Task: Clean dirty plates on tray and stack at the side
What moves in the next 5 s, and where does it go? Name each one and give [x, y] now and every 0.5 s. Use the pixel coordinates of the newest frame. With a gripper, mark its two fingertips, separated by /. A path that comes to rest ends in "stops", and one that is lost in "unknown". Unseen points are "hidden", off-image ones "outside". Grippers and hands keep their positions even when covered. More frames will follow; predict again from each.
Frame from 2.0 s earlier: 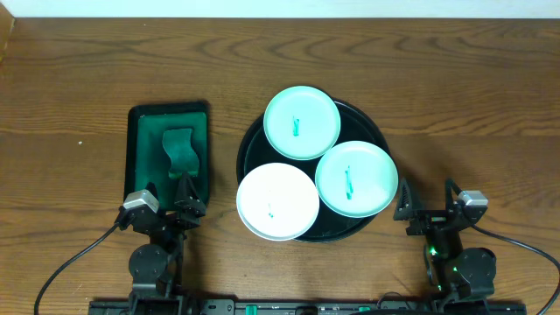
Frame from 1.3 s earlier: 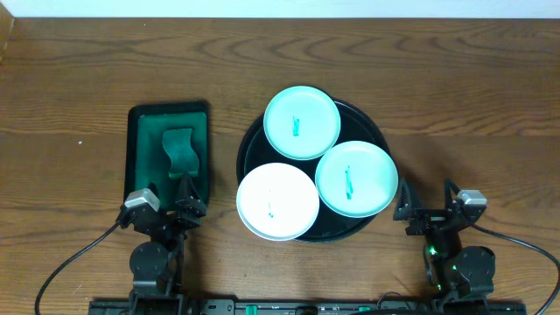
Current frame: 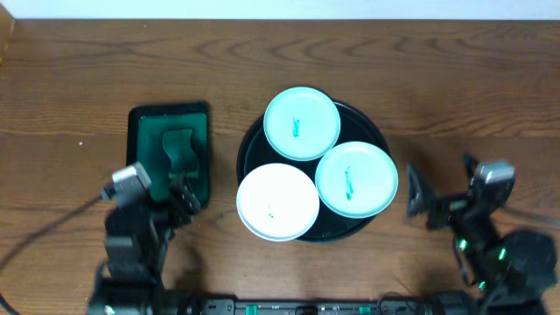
green sponge: [180, 153] [180, 155] [180, 156] [177, 161] [174, 162] [171, 161] [168, 159] [171, 160] [214, 154] [251, 151] [251, 151]
rectangular basin of green water: [168, 157] [168, 157] [168, 157] [166, 161] [164, 163] stops
robot's left gripper: [151, 182]/[185, 168] [153, 159]/[188, 147] [163, 159]/[190, 148] [180, 158]/[181, 157] [155, 146]/[179, 135] [173, 162]/[186, 157] [168, 152]/[171, 151] [168, 149]/[170, 148] [214, 147]/[216, 147] [253, 144]/[255, 144] [253, 144]/[255, 144]
robot's right gripper: [408, 166]/[458, 156] [370, 134]/[407, 132] [375, 150]/[400, 150] [389, 155]/[405, 155] [372, 163]/[388, 163] [363, 167]/[378, 166] [399, 160]/[414, 163] [378, 173]/[393, 174] [382, 174]/[388, 175] [386, 178]/[387, 179] [404, 166]/[404, 166]

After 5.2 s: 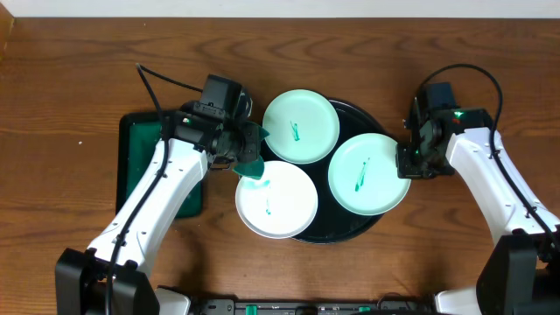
green sponge: [251, 151] [275, 148] [319, 148] [330, 154] [338, 154] [345, 155] [351, 167] [357, 179] [344, 179] [340, 183] [346, 179]
mint green plate: [369, 174] [374, 174] [386, 175] [379, 176] [370, 184] [361, 192] [361, 190] [361, 188] [358, 188] stops
robot's left gripper: [253, 144]/[255, 144] [274, 139]/[277, 139] [330, 144]/[333, 145] [332, 147]/[335, 147] [349, 149]/[352, 149] [350, 148]/[352, 148] [353, 179]/[356, 179] [367, 176]/[369, 176] [341, 177]/[344, 177] [366, 182]/[368, 182] [339, 179]/[342, 179]
robot's right gripper: [410, 172]/[410, 172] [400, 184]/[412, 186] [399, 190]/[399, 190] [391, 173]/[391, 173] [412, 177]/[426, 182] [397, 195]/[397, 195] [397, 190]/[397, 190] stops

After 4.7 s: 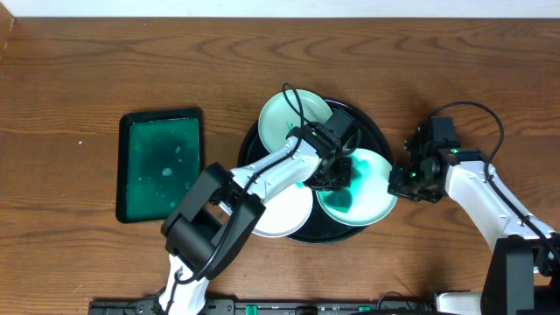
green sponge: [339, 186] [350, 175] [345, 180] [356, 177] [294, 173] [213, 169] [161, 168] [157, 171] stops
mint green plate: [357, 187] [358, 183] [357, 183] [357, 182] [358, 182] [358, 183] [362, 172] [365, 155] [363, 150] [361, 145] [362, 143]
robot's left gripper: [346, 184]/[349, 184] [354, 171]/[356, 171] [356, 180]/[358, 180] [363, 170]/[366, 170] [294, 130]/[296, 129] [156, 144]/[158, 142] [147, 155]/[166, 145] [116, 143]/[150, 124] stops
robot's right gripper: [395, 189]/[395, 189] [396, 187]/[396, 187] [395, 189]/[395, 189] [396, 189]/[396, 189] [396, 189]/[396, 189] [395, 187]/[395, 187] [405, 177]/[405, 177] [410, 153]/[410, 153] [392, 143]/[392, 143] [406, 141]/[406, 141] [390, 136]/[390, 136]

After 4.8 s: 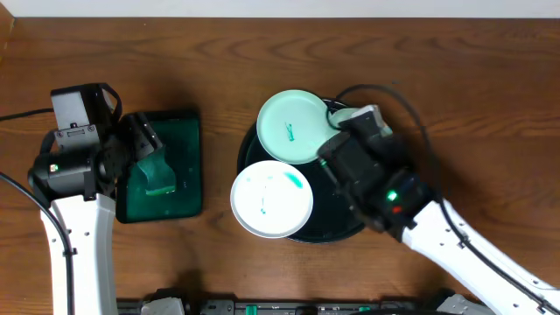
green sponge: [157, 171] [157, 171] [157, 171] [157, 171] [157, 171] [157, 171] [157, 171] [157, 171] [157, 171] [156, 174] [192, 150]
mint green plate: [359, 144] [366, 141] [392, 148] [430, 162] [460, 173] stops
mint green plate: [295, 127] [295, 127] [295, 127] [295, 127] [295, 127] [296, 127] [296, 129] [309, 136] [323, 145] [328, 159] [329, 163]
robot's left gripper: [115, 144]/[150, 124] [115, 144]/[150, 124] [115, 144]/[150, 124] [115, 144]/[150, 124] [115, 144]/[150, 124] [115, 144]/[150, 124] [115, 144]/[150, 124] [130, 146]/[164, 127] [125, 159]/[156, 142] [151, 178]/[167, 170] [170, 161]/[171, 160]
robot's right gripper: [394, 138]/[394, 138] [393, 134]/[393, 134] [437, 135]/[437, 135] [507, 193]/[507, 193] [423, 146]/[443, 153] [318, 155]/[337, 147] [328, 139]/[341, 139] [332, 130]/[333, 130] [362, 131]/[362, 131] [365, 162]/[365, 162] [366, 163]/[366, 163]

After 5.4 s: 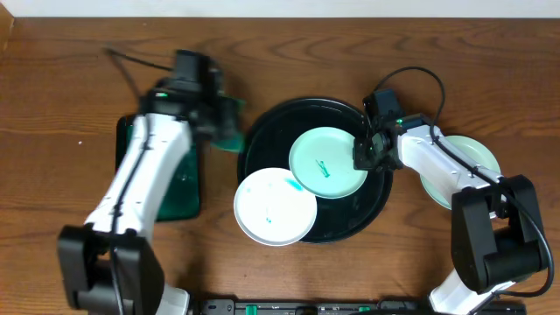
green sponge: [228, 124] [297, 144] [325, 153] [326, 156] [327, 159] [323, 159] [303, 150] [259, 115] [192, 148] [168, 175] [169, 174]
mint green plate: [329, 163] [329, 149] [325, 153] [324, 153] stops
robot's left gripper: [236, 123]/[238, 123] [295, 131]/[296, 131] [329, 154]/[330, 153] [302, 150]/[303, 150] [343, 155]/[344, 155] [325, 163]/[326, 163] [295, 149]/[297, 149] [254, 111]/[255, 110] [166, 165]/[168, 164] [147, 169]/[176, 153] [136, 159]/[168, 141]
robot's right gripper: [366, 162]/[366, 162] [370, 145]/[370, 145] [362, 156]/[362, 156] [362, 156]/[362, 156] [362, 157]/[362, 157] [362, 157]/[362, 157] [362, 157]/[362, 157] [362, 156]/[362, 156] [362, 154]/[362, 154] [360, 141]/[366, 140] [357, 148]/[366, 148]

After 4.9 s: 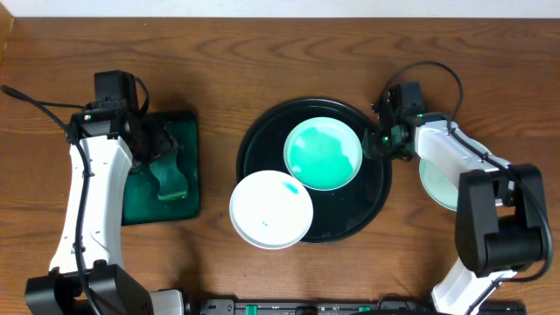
white plate: [271, 209] [264, 213] [261, 217] [255, 231] [248, 241] stops
mint green plate: [323, 153] [313, 154] [312, 156] [321, 147] [331, 129] [324, 130] [323, 132] [324, 132] [362, 140] [425, 149] [445, 161]
robot's right gripper: [361, 148]/[372, 148] [352, 151]/[364, 151] [340, 155]/[340, 155] [367, 128]/[367, 128] [361, 111]/[361, 111] [339, 119]/[339, 119] [338, 120]/[338, 120] [339, 119]/[339, 119] [375, 136]/[375, 136] [488, 190]/[488, 190] [441, 156]/[456, 170]

